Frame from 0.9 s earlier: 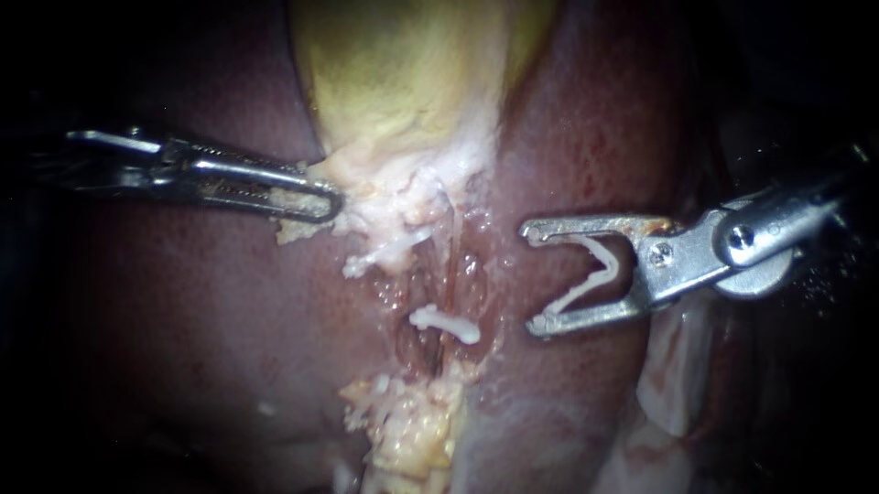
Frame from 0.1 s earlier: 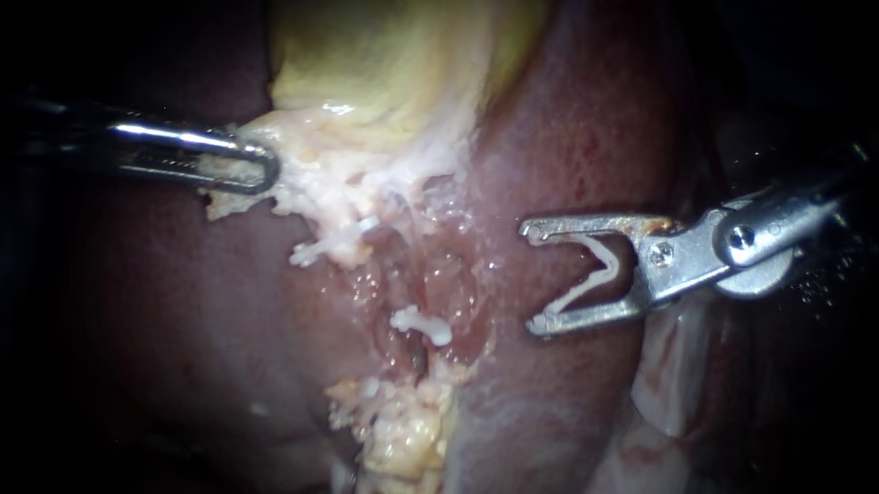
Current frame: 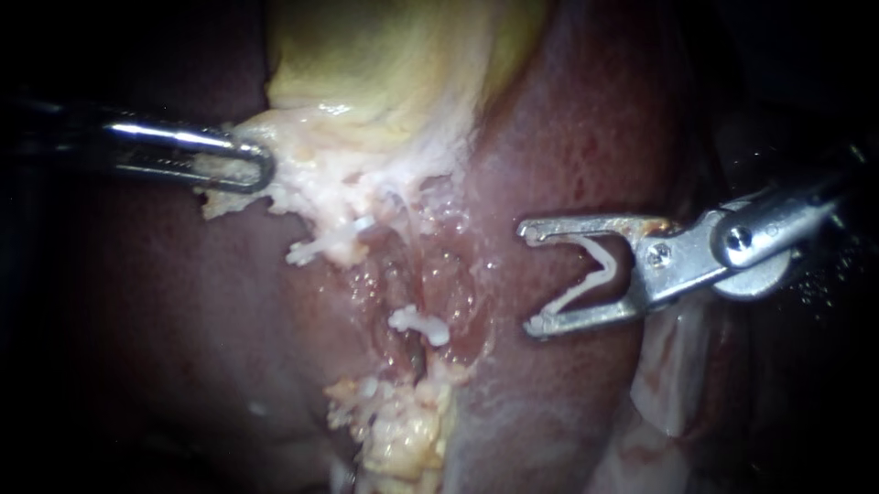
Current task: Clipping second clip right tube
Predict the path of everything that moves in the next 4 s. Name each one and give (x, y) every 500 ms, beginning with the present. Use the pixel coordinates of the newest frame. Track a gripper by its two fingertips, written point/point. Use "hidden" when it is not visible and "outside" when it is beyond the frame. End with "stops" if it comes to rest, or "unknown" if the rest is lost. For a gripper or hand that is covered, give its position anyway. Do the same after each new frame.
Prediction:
white surgical clip: (581, 276) (535, 291) (479, 304) (428, 311) (415, 314) (418, 320) (417, 324) (413, 326) (409, 328)
right gripper: (519, 231)/(526, 328) (486, 255)/(479, 337) (441, 274)/(426, 345) (403, 280)/(379, 344) (396, 286)/(366, 346) (385, 298)/(369, 360) (376, 308)/(368, 360) (368, 316)/(363, 353) (360, 325)/(358, 345)

